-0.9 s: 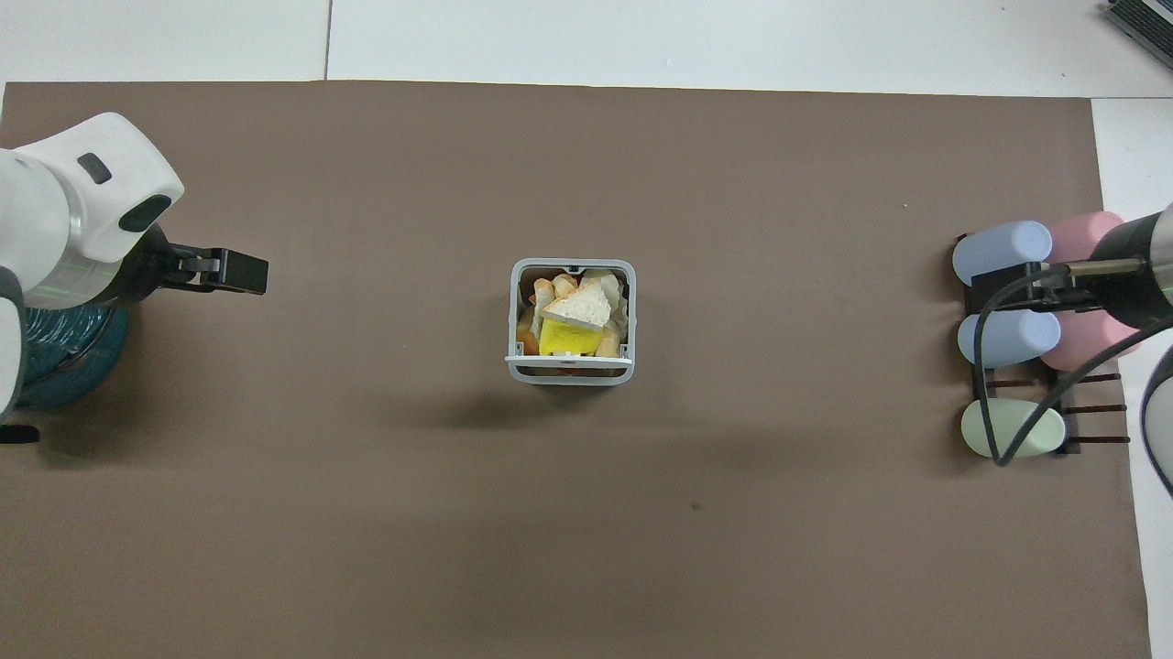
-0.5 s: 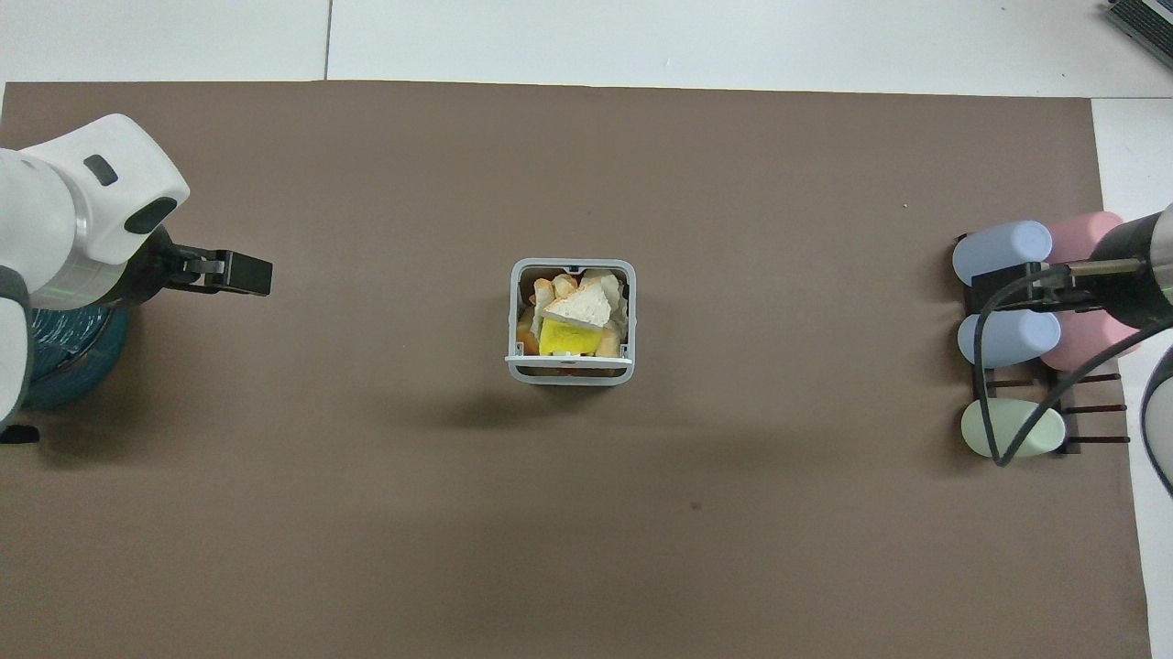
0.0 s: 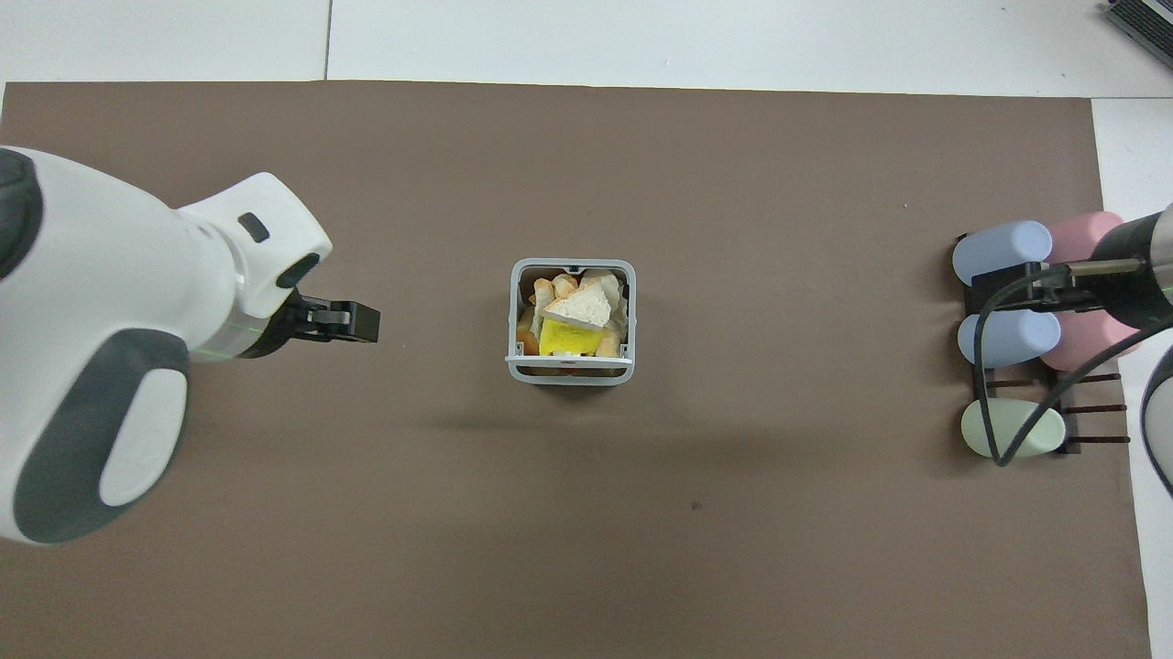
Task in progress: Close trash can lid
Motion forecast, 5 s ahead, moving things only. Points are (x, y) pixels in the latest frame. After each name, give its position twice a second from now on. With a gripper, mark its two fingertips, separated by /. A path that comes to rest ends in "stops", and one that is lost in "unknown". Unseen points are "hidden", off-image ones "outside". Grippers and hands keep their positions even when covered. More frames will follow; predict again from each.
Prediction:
white trash can lid: (570, 366) (570, 366) (571, 352) (572, 325) stops
robot's left gripper: (390, 346)/(322, 341) (494, 390)/(471, 389) (553, 316)/(533, 319) (559, 272)/(540, 277) (550, 263)/(533, 269) (550, 264)/(536, 268) (564, 263)/(550, 267) (590, 274)/(577, 277) (586, 285)/(571, 289) (437, 250)/(417, 254) (160, 248)/(118, 250)

